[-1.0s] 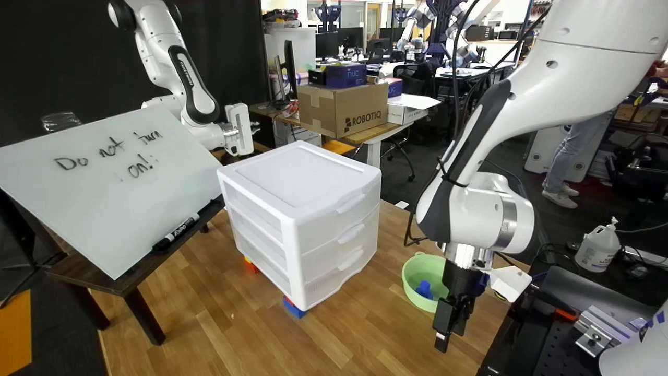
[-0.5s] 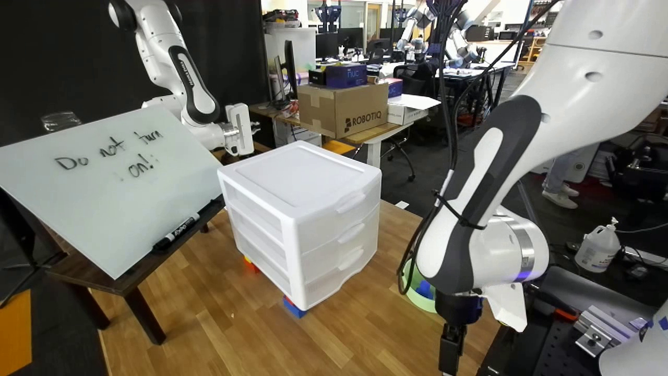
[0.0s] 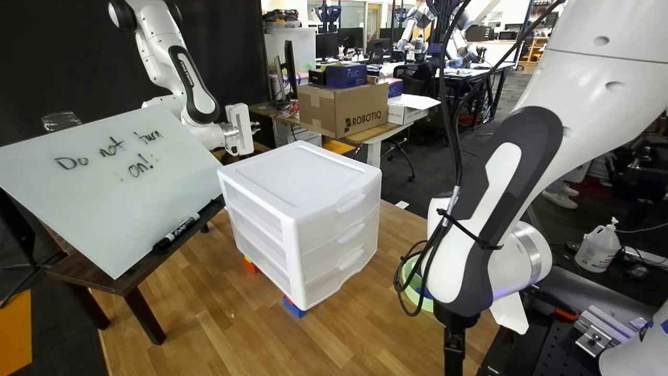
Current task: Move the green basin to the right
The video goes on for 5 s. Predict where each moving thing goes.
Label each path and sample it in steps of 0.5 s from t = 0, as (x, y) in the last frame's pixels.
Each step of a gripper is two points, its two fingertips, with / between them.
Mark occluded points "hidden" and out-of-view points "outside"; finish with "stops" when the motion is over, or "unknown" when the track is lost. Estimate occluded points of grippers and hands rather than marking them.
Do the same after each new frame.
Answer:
gripper: (456, 350)/outside (456, 334)/(458, 369) (457, 324)/(462, 359) stops

